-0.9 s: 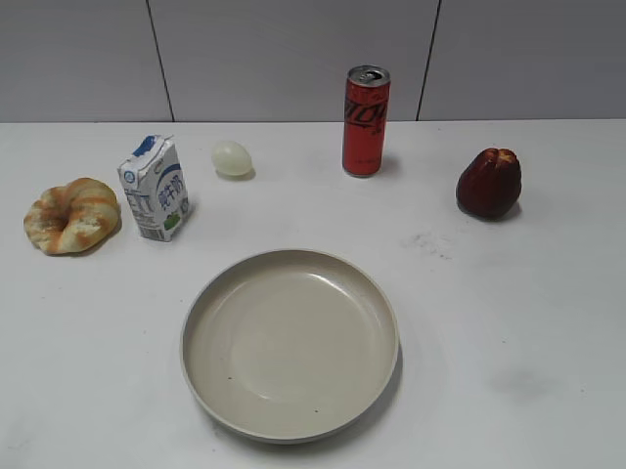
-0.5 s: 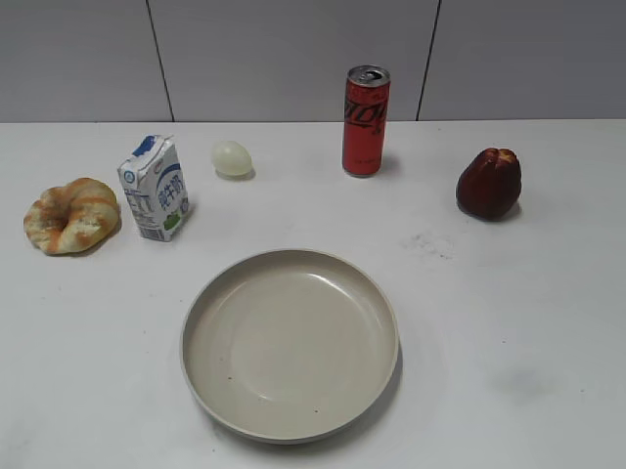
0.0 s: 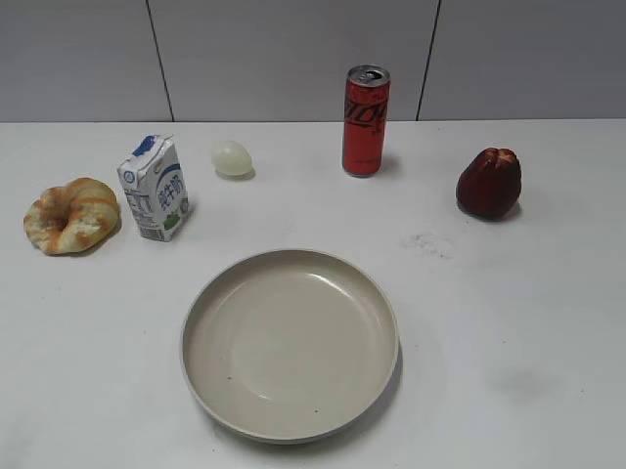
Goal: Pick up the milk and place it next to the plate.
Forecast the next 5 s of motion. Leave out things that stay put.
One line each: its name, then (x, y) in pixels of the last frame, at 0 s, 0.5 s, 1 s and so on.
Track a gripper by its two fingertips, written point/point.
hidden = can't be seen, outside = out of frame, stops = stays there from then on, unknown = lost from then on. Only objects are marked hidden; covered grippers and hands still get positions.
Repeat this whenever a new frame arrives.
white and blue milk carton: (155, 188) (155, 188) (155, 188) (155, 188) (155, 188) (168, 179) (211, 146) (263, 172) (280, 203) (279, 210) (279, 213)
robot's left gripper: outside outside (56, 112)/(112, 126) (121, 168)/(167, 180) (143, 194)/(174, 200) (143, 196)/(165, 201) (175, 139)/(196, 146) (257, 175)/(266, 193) (273, 204)/(279, 222) (272, 196)/(282, 225) (182, 68)/(218, 94)

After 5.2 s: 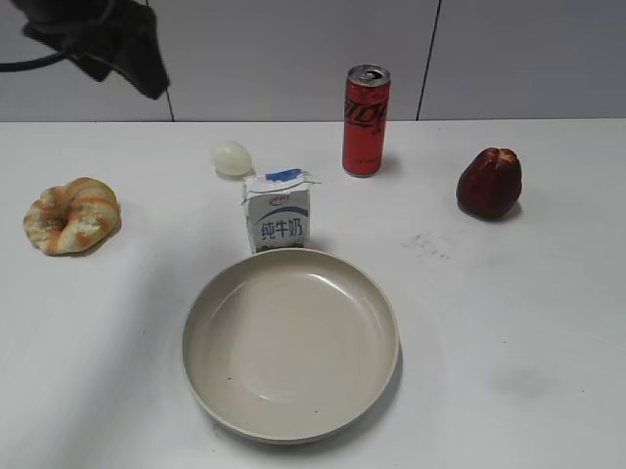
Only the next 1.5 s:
robot's left gripper: (99, 74)/(147, 91) outside outside outside

